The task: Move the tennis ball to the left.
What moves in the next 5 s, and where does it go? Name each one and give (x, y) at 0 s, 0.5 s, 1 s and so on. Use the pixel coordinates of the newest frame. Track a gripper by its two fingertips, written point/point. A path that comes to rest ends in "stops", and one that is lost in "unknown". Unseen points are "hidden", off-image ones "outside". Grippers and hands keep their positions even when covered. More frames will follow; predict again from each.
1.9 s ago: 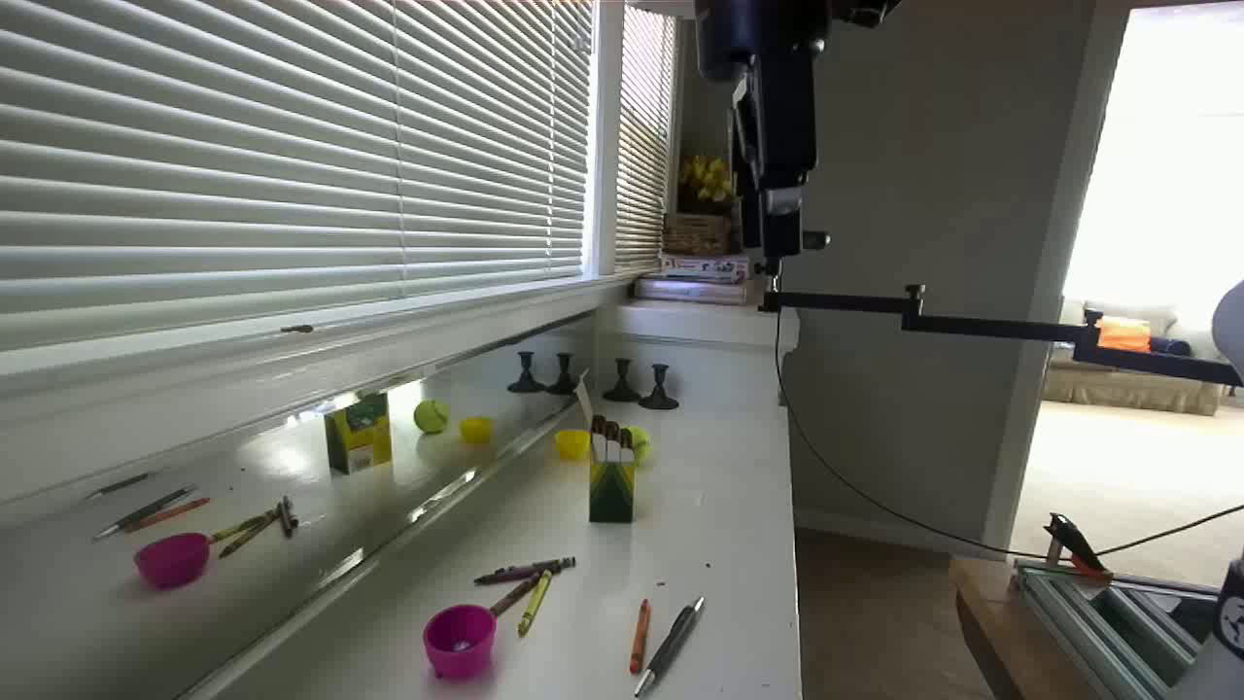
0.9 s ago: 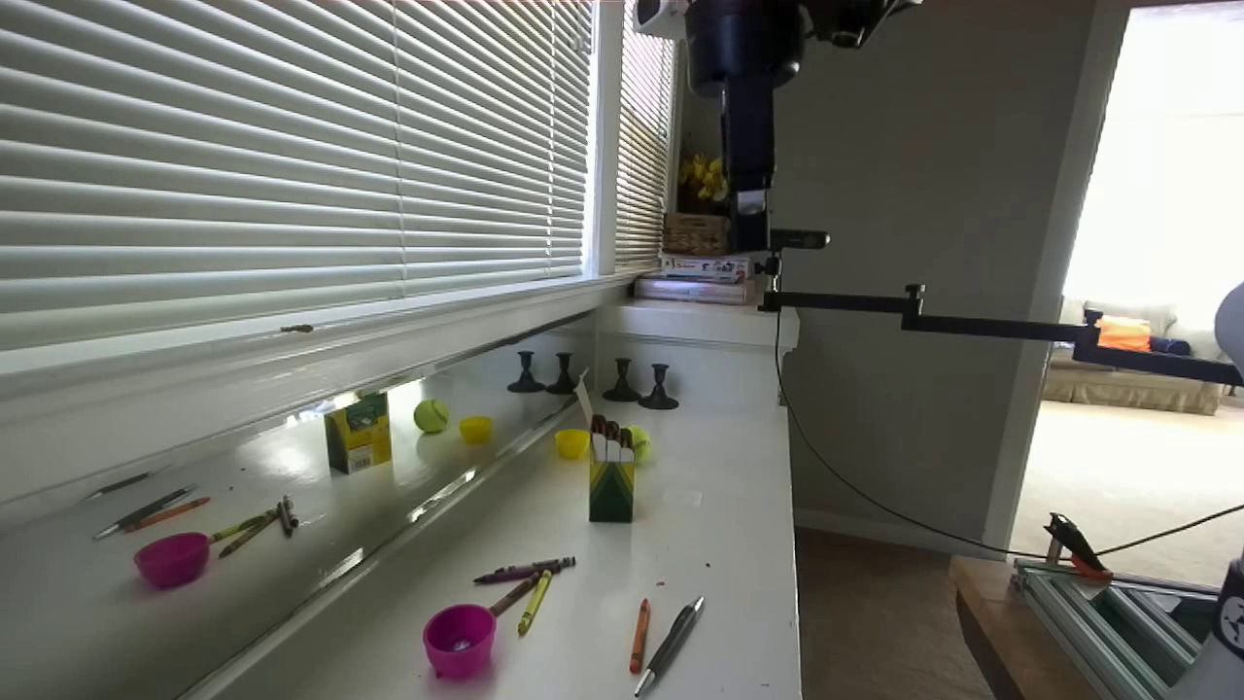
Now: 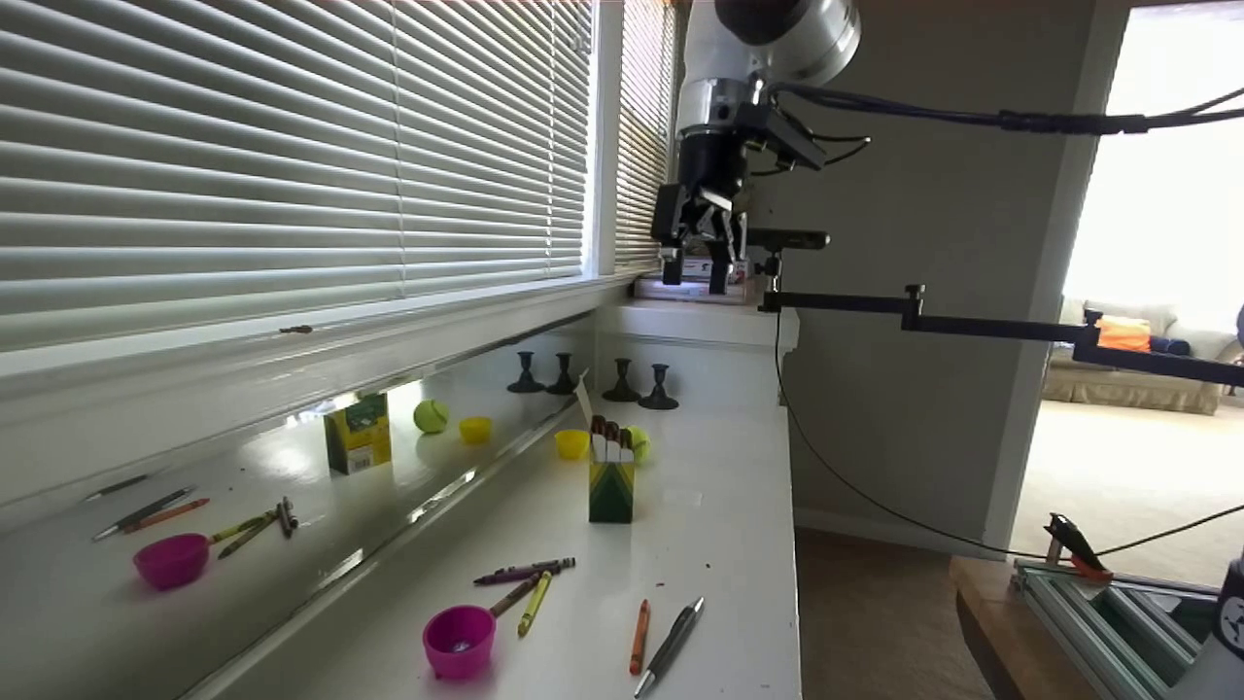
gripper: (717, 294)/(675, 286) (715, 333)/(665, 332) (717, 351)/(666, 352) (706, 352)/(656, 352) (687, 381)/(636, 381) (679, 402)/(629, 405) (671, 419)/(623, 423) (664, 425)/(616, 428) (661, 433)/(612, 436) (658, 441)/(612, 445) (649, 445)/(616, 448)

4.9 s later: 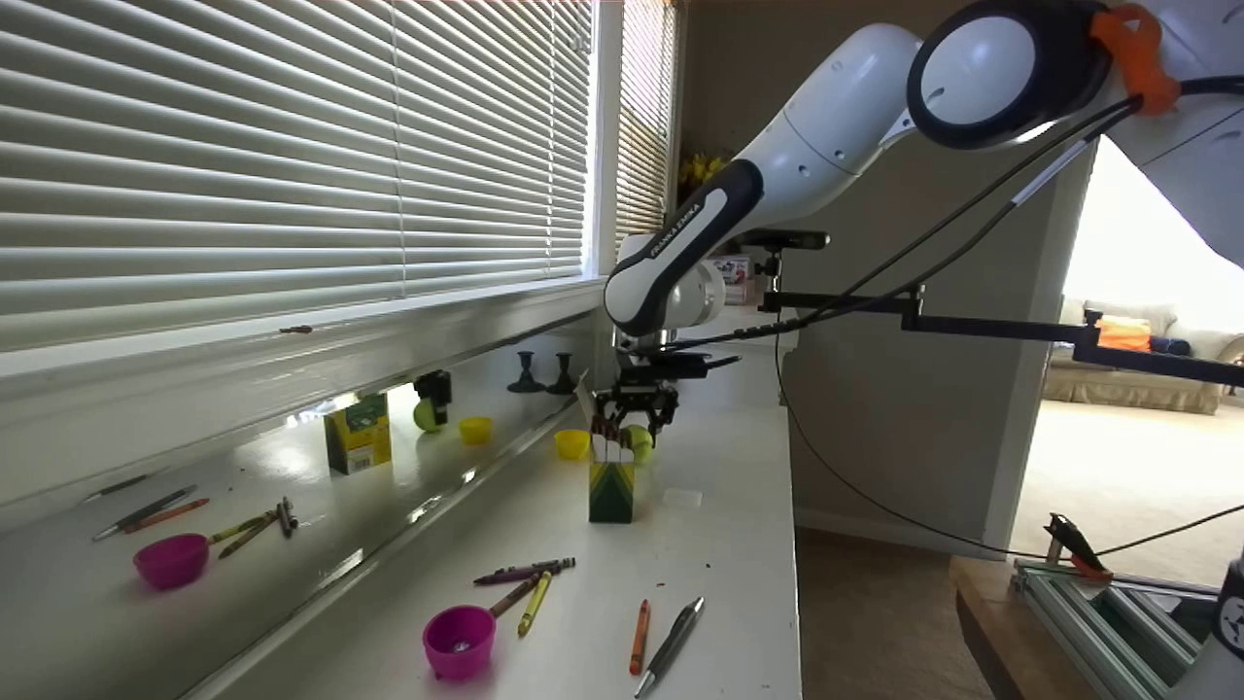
yellow-green tennis ball: (634, 445) (632, 426) (630, 364) (616, 365) (602, 366) (588, 370) (578, 412) (567, 461) (559, 503) (557, 520) (557, 525)
gripper: (650, 446)/(616, 449) (648, 429)/(614, 432) (647, 368)/(612, 367) (631, 332)/(596, 331) (611, 345)/(580, 350) (598, 373)/(569, 382) (589, 410)/(558, 422) (580, 460)/(549, 476) (569, 500)/(535, 519) (573, 518)/(537, 540) (575, 500)/(527, 534)

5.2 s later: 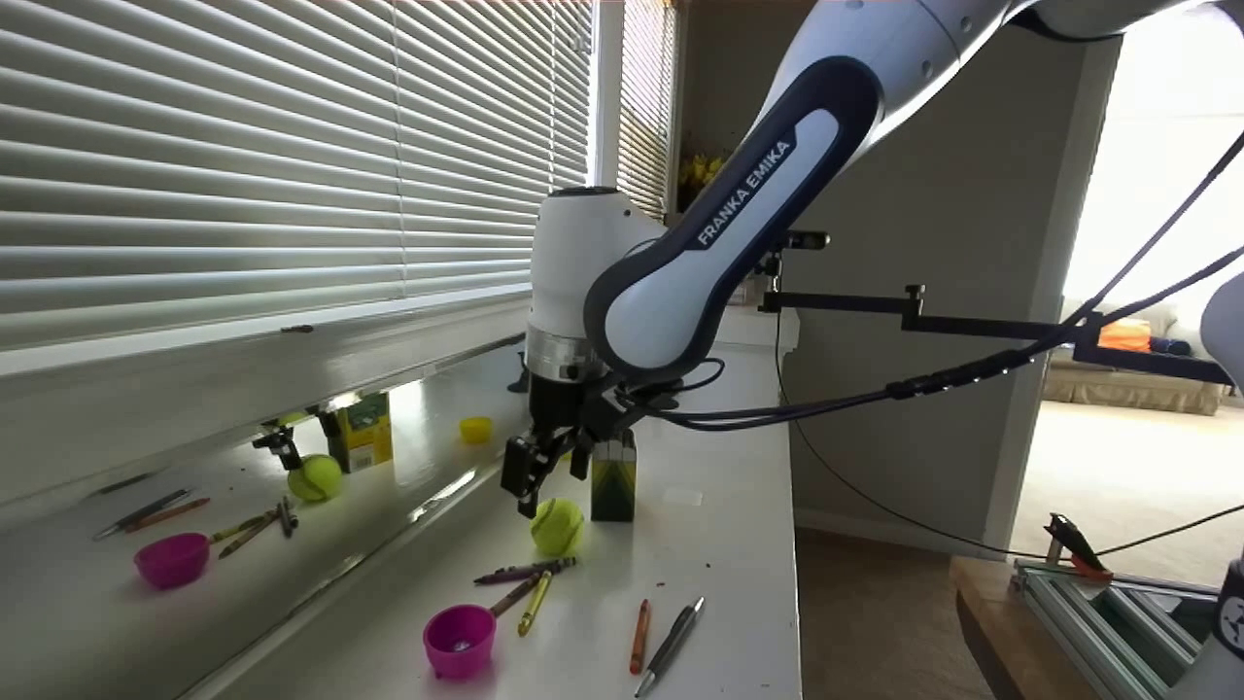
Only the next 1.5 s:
gripper: (575, 477)/(528, 513) (621, 392)/(578, 430) (684, 312)/(648, 346) (686, 312)/(652, 347)

